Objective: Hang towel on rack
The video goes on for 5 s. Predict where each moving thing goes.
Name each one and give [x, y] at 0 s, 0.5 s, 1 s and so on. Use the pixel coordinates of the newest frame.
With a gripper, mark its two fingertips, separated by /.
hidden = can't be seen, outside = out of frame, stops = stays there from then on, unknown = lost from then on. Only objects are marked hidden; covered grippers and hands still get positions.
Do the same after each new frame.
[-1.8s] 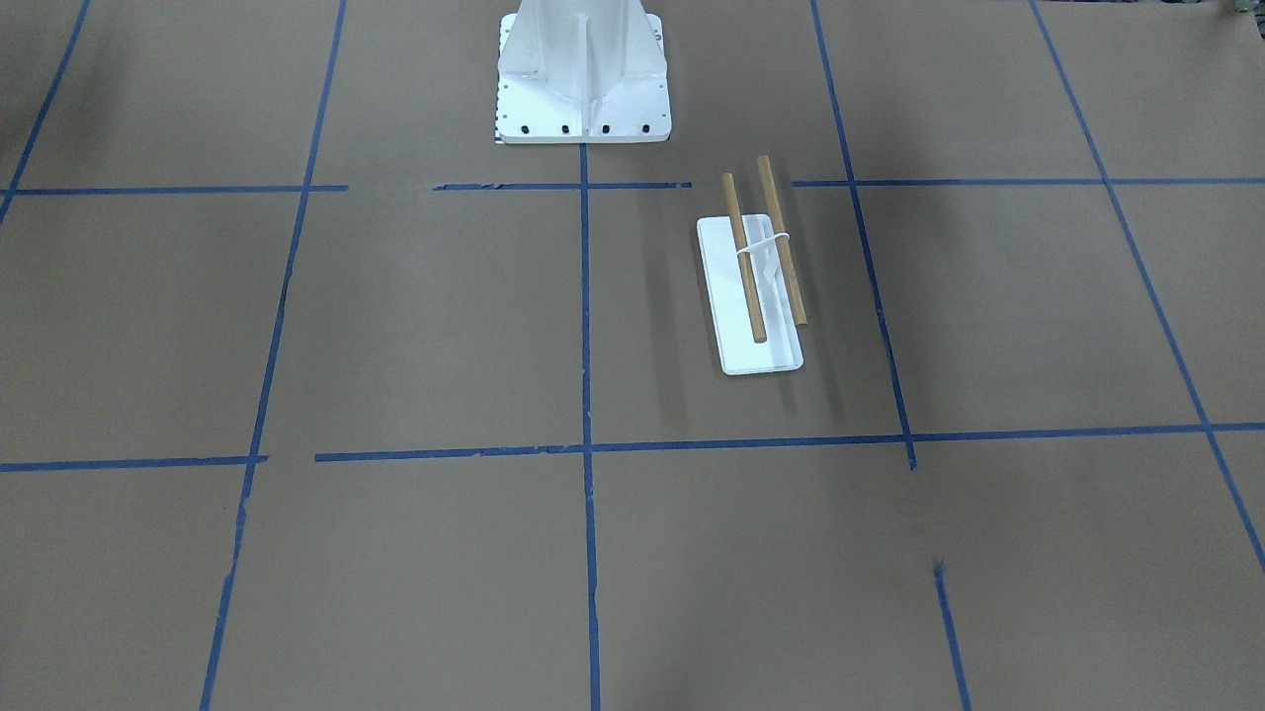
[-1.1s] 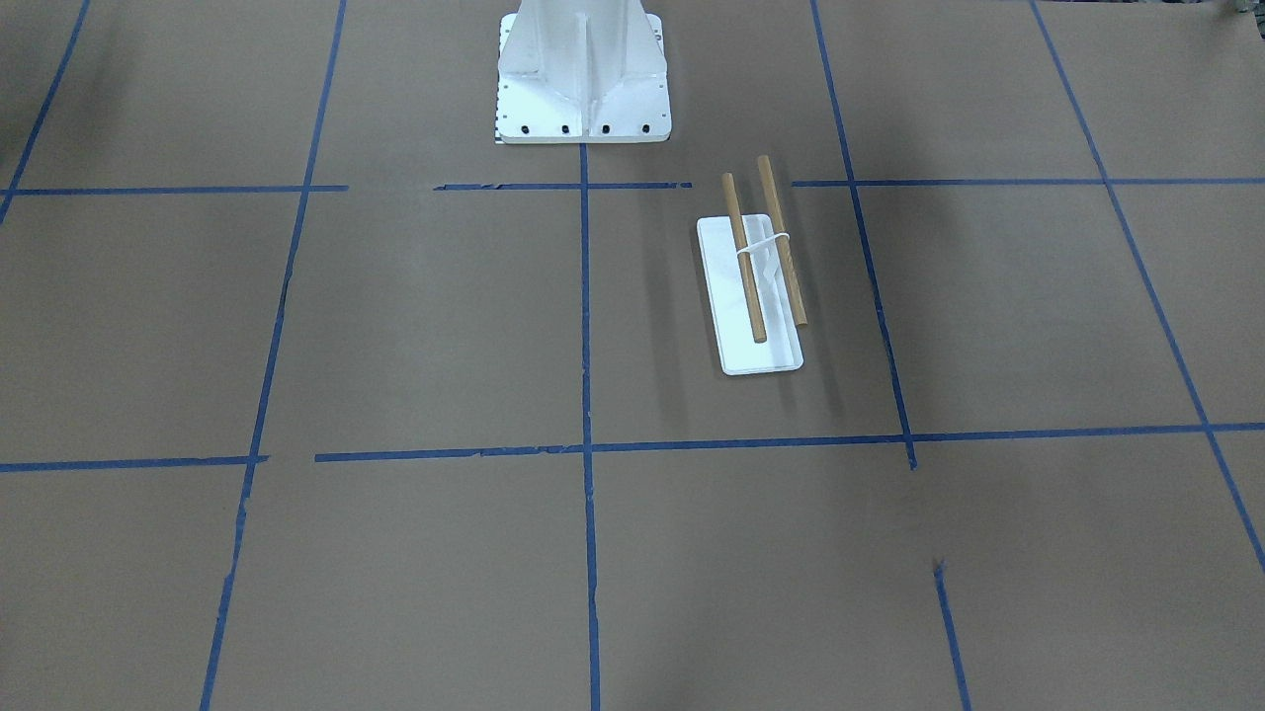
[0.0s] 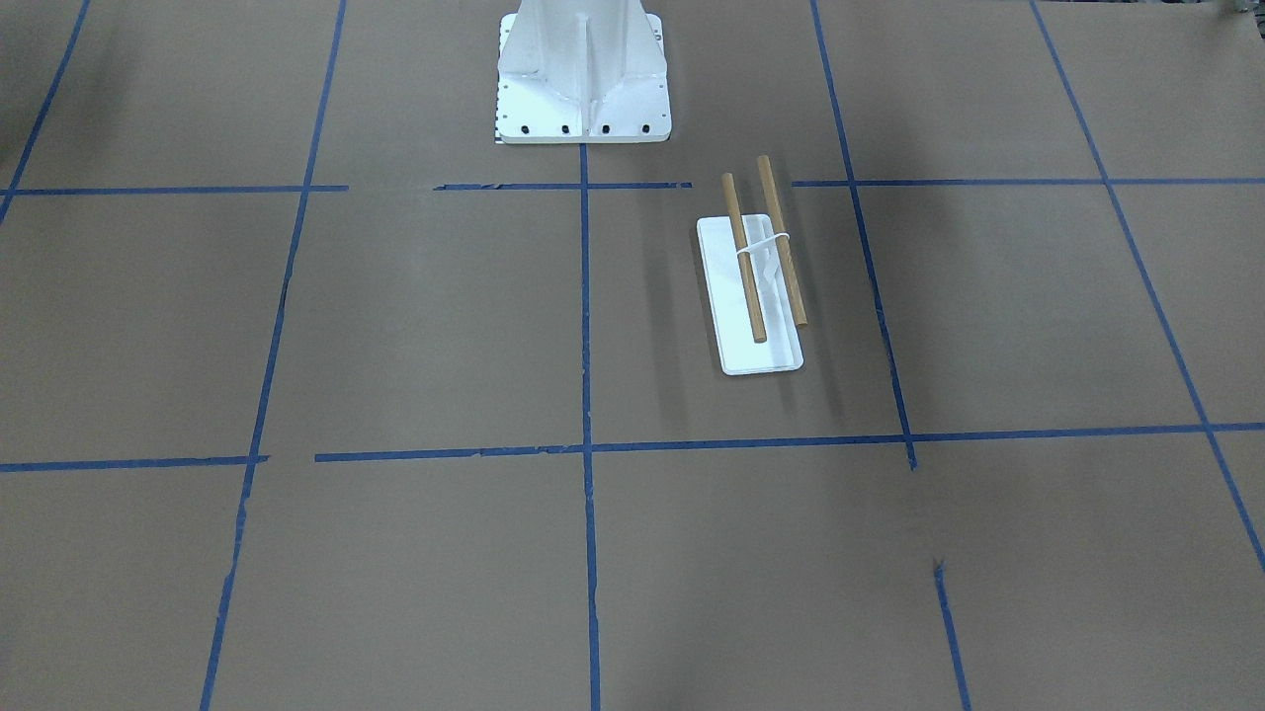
purple towel: hidden hidden hidden hidden hidden hidden hidden [8, 304] [97, 359] [228, 382] [356, 354]
robot's left gripper: outside outside outside outside outside outside outside outside outside [1208, 321]/[1124, 290] [906, 304]/[852, 299]
robot's right gripper: outside outside outside outside outside outside outside outside outside [245, 317]/[243, 318] [434, 253]/[432, 254]

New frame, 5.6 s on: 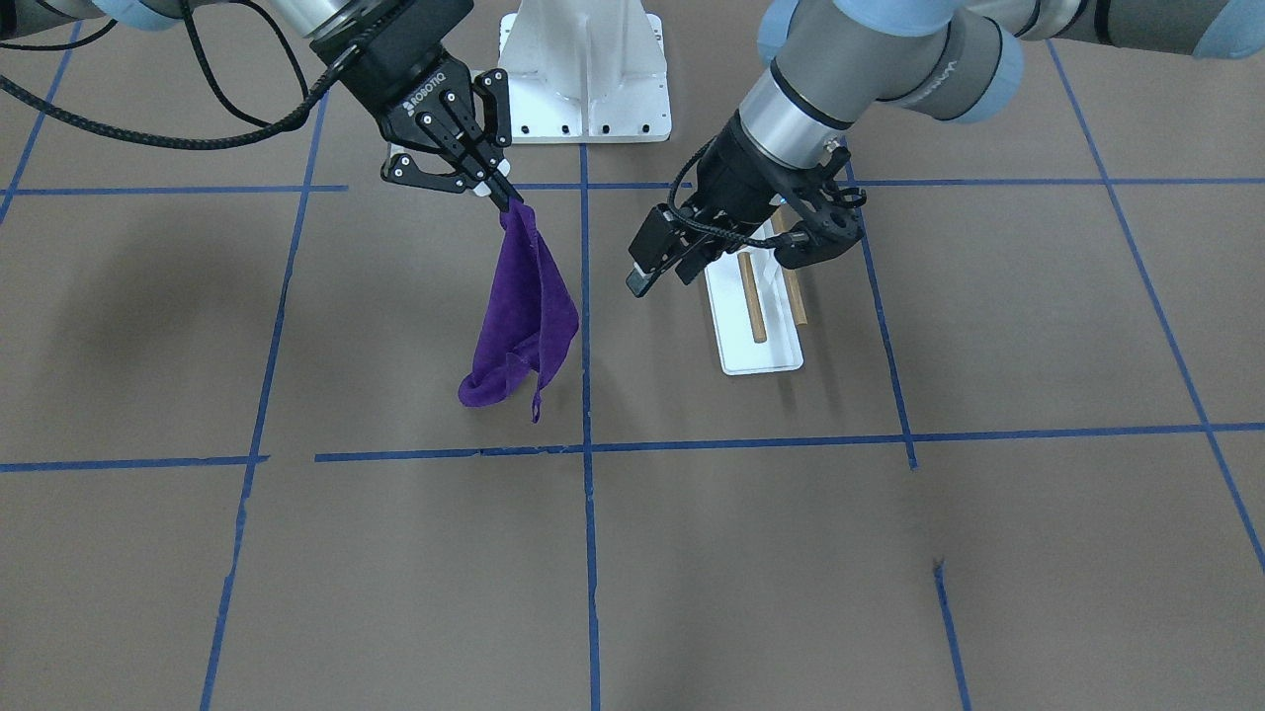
purple towel: [522, 318] [534, 308] [546, 299] [558, 289] [559, 285] [580, 295] [637, 289] [712, 272] [738, 268] [755, 265] [765, 262]
robot's left gripper: [680, 279]/[635, 289] [626, 258]/[578, 267] [606, 252]/[558, 260] [597, 249]/[556, 256] [576, 248]/[570, 249] [576, 246]/[575, 247] [640, 216]/[639, 216] [731, 197]/[730, 197] [796, 212]/[794, 211] [835, 226]/[834, 226] [854, 247]/[853, 247]
robot's right gripper: [514, 206]/[513, 207] [533, 194]/[532, 196] [546, 187]/[544, 188] [552, 172]/[552, 173] [552, 167]/[551, 169] [566, 146]/[544, 174] [481, 162]/[413, 221] [297, 255]/[212, 300] [82, 285]/outside outside outside

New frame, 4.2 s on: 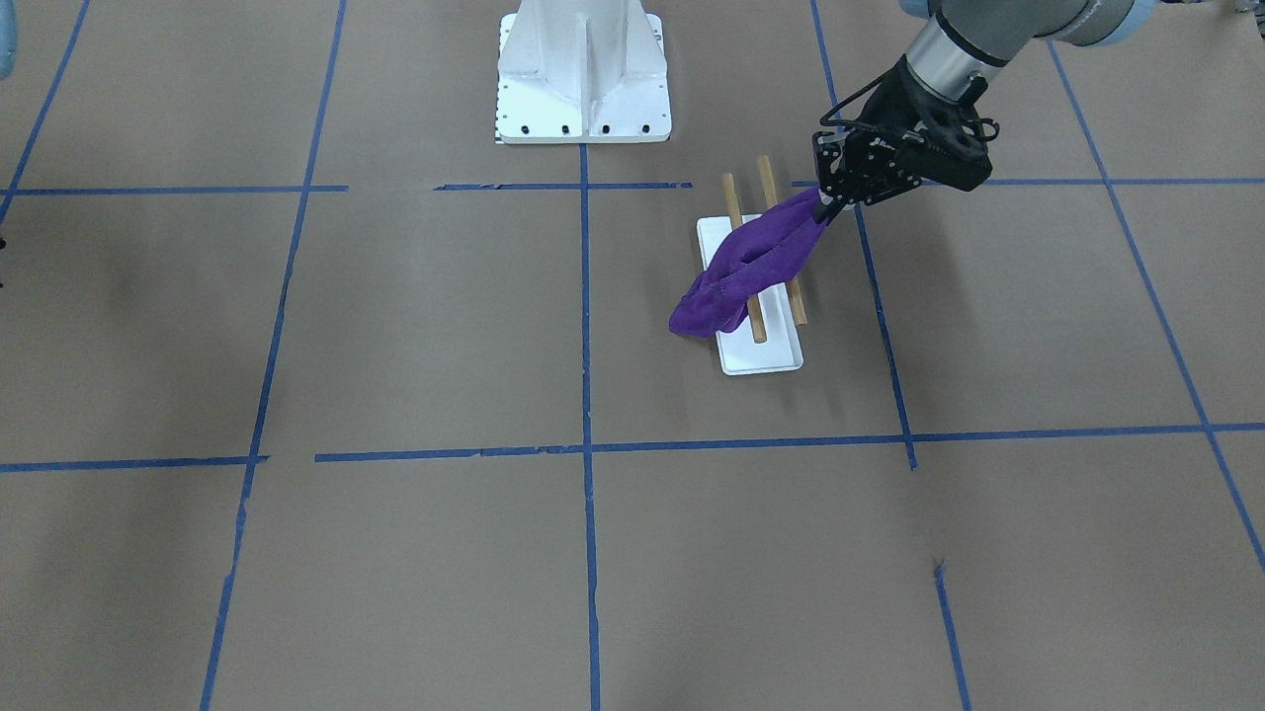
robot's left gripper: [817, 220]/[816, 219] [844, 235]/[843, 235] [860, 259]/[858, 258] [891, 271]/[853, 256] [1065, 279]/[997, 251] [1191, 256]/[1127, 239] outside/[1212, 216] outside outside stops
robot's right gripper: [3, 284]/outside outside outside outside outside stops

